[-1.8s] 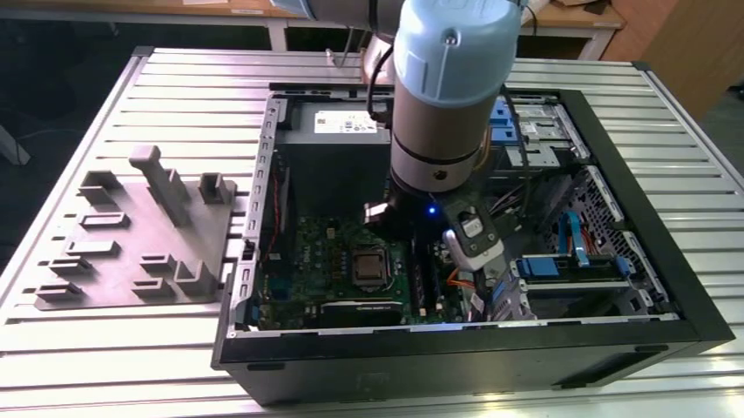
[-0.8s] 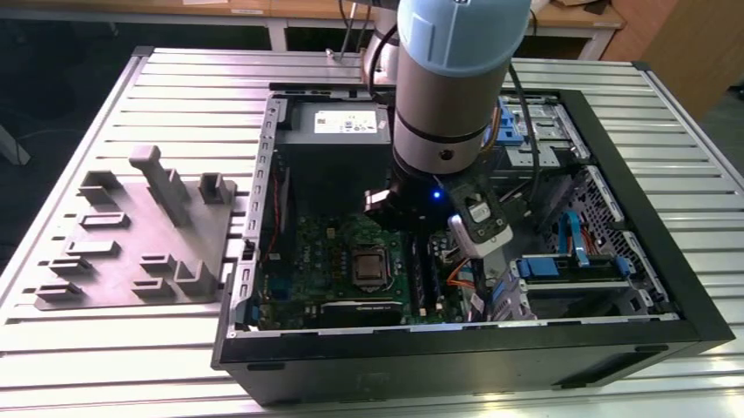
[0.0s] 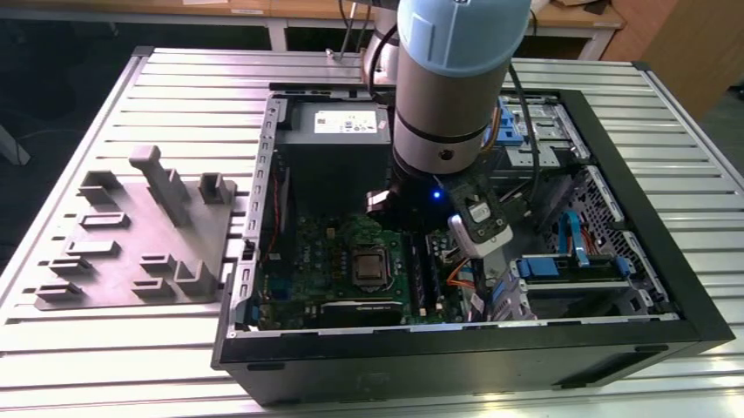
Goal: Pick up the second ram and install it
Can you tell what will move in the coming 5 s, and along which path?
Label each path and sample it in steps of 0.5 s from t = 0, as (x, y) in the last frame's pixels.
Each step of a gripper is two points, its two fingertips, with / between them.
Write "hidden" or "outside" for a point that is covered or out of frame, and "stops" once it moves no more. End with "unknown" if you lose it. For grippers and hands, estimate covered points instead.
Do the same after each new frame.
gripper: (419, 243)/(418, 243) (418, 243)/(418, 243) (418, 243)/(418, 243) (420, 243)/(419, 243) (419, 238)/(419, 238) (418, 232)/(418, 232) (418, 231)/(418, 231) (417, 228)/(417, 228) (417, 226)/(417, 226) stops

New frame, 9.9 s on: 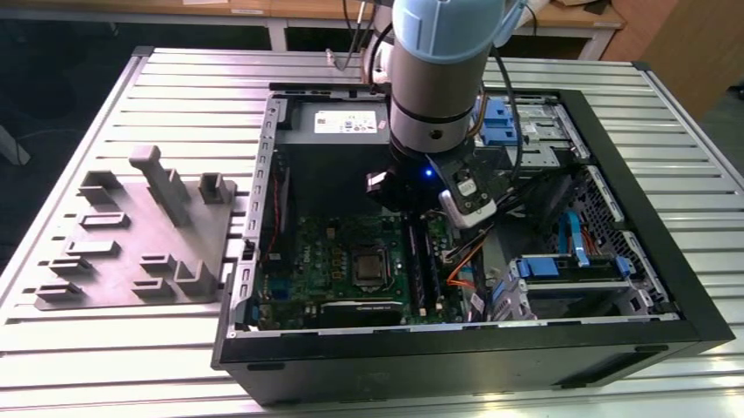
gripper: (414, 223)/(414, 223) (415, 220)/(415, 220) (415, 219)/(415, 219) (415, 219)/(415, 219) (415, 220)/(415, 220) (416, 224)/(416, 224) (417, 230)/(417, 230) (418, 237)/(418, 237) (419, 246)/(419, 246) (421, 255)/(420, 255) (422, 263)/(422, 263)

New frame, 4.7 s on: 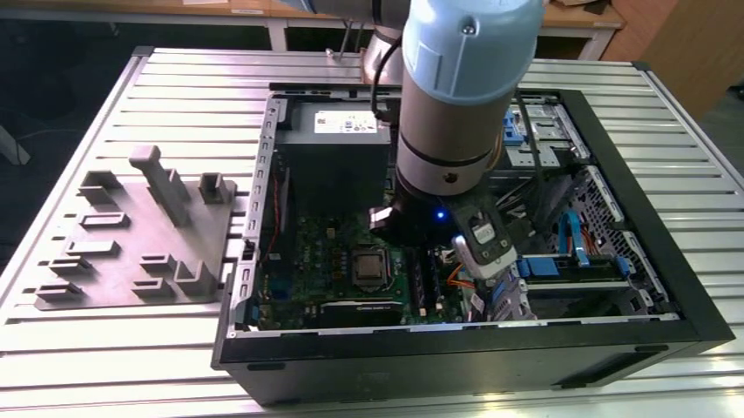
gripper: (421, 258)/(421, 258) (422, 266)/(422, 266) (423, 271)/(423, 271) (423, 272)/(423, 272) (423, 274)/(423, 274) (423, 276)/(423, 276) (424, 278)/(424, 278) (425, 282)/(425, 282) stops

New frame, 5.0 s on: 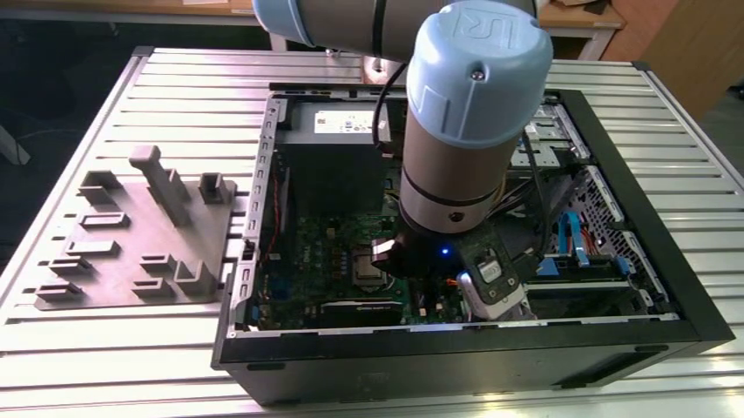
gripper: (424, 288)/(424, 288) (424, 288)/(424, 288) (424, 289)/(423, 289) (423, 289)/(423, 289) (423, 289)/(423, 289) (425, 285)/(425, 285) (426, 281)/(426, 281) (426, 281)/(426, 281) (425, 272)/(425, 272) (423, 264)/(423, 264) (422, 259)/(422, 259)

